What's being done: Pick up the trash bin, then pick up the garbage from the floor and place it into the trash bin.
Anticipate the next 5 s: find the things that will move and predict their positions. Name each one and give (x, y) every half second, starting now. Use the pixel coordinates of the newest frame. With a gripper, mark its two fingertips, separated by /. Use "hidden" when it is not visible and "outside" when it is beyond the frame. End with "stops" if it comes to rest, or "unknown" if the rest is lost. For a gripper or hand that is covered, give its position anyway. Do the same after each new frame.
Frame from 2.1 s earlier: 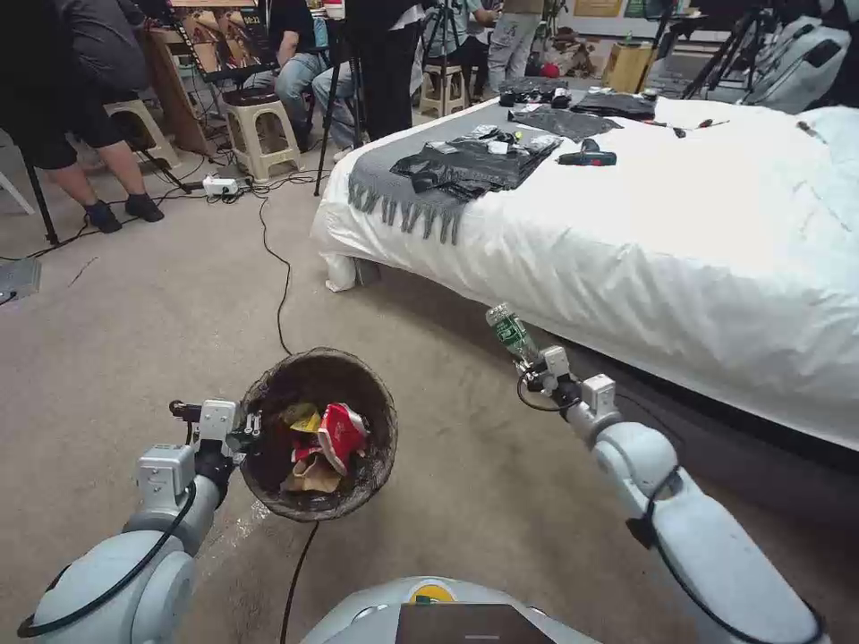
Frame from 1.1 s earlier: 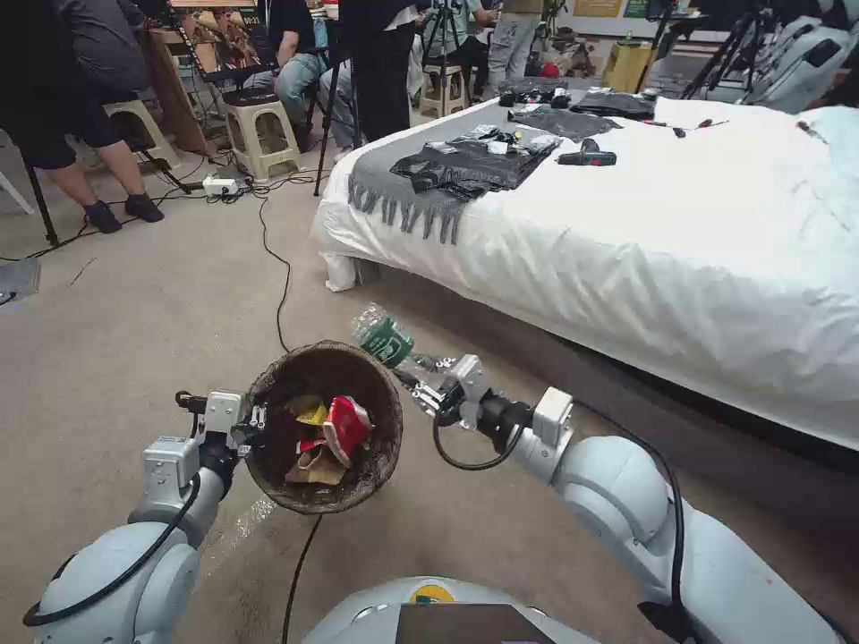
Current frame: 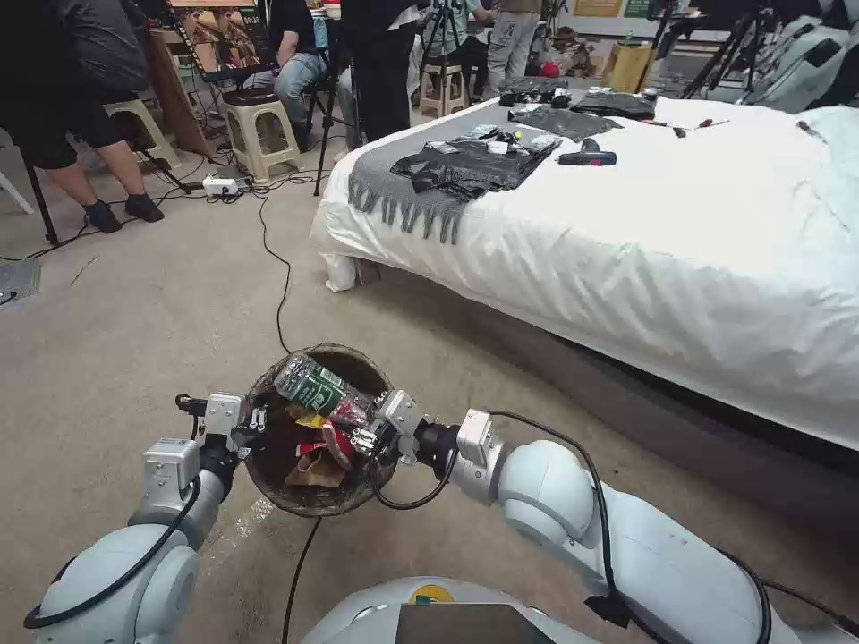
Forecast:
clear plastic bottle with green label: (329, 396) (340, 413) (342, 421) (342, 419) (341, 416) (342, 415) (340, 414) (339, 416) stops
robot's right gripper: (348, 404)/(334, 423) (360, 390)/(327, 434) (391, 356)/(349, 405) (488, 303)/(438, 326) (595, 335)/(535, 340) (646, 360)/(577, 359) (664, 358)/(593, 355) (676, 364)/(602, 359) (672, 373)/(599, 368) (663, 376)/(591, 372) (656, 377)/(586, 374)

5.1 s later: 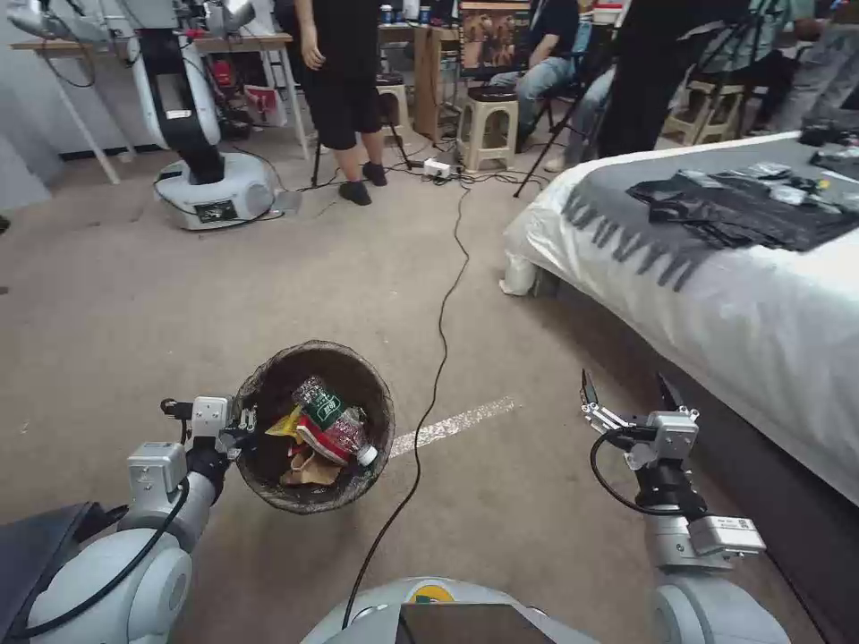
round trash bin with dark liner: (314, 427) (313, 428) (312, 427) (313, 420) (316, 417) (321, 434) (333, 459) (341, 472) (344, 475) (340, 473) (334, 471)
clear plastic bottle with green label: (336, 420) (334, 422) (332, 420) (333, 413) (336, 410) (340, 424) (351, 447) (358, 459) (359, 463) (356, 467) (353, 470)
robot's left gripper: (256, 388)/(258, 388) (255, 390)/(257, 390) (252, 388)/(254, 388) (254, 390)/(256, 390) (256, 386)/(258, 385) (268, 411)/(270, 410) (281, 437)/(282, 437) (293, 453)/(295, 453) (299, 457)/(300, 457) (291, 451)/(311, 446) (271, 428)/(320, 420)
robot's right gripper: (656, 377)/(585, 374) (655, 375)/(585, 372) (659, 376)/(589, 372) (660, 377)/(591, 373) (638, 373)/(572, 371) (629, 368)/(564, 366) (623, 368)/(559, 366) (625, 367)/(561, 365) (626, 367)/(562, 365) (620, 366)/(557, 365) (611, 365)/(549, 365)

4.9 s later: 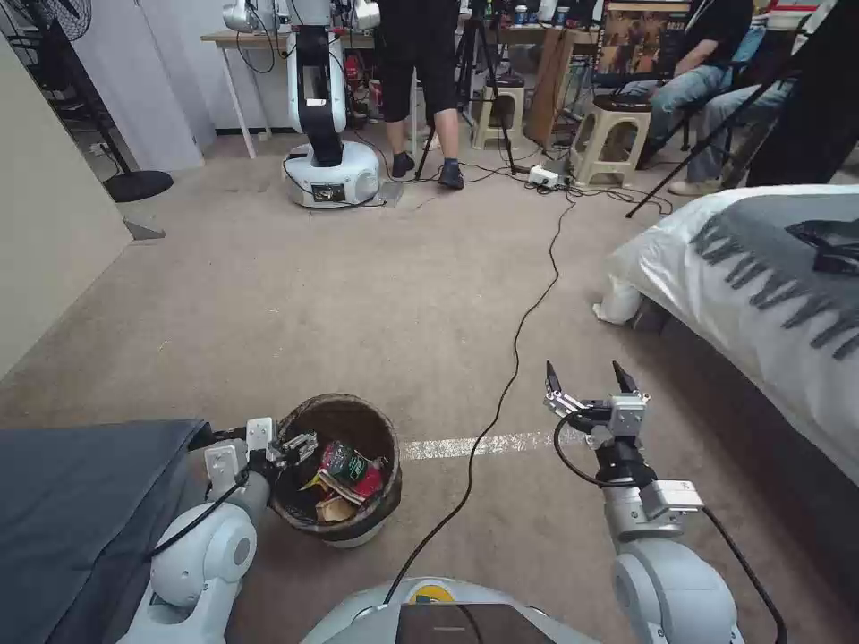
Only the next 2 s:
robot's left gripper: (274, 430)/(319, 422) (262, 417)/(316, 408) (221, 369)/(286, 368) (188, 386)/(263, 385) (177, 401)/(254, 396)
robot's right gripper: (612, 365)/(549, 365) (610, 365)/(548, 365) (612, 373)/(550, 372) (621, 390)/(557, 388) (622, 394)/(558, 391)

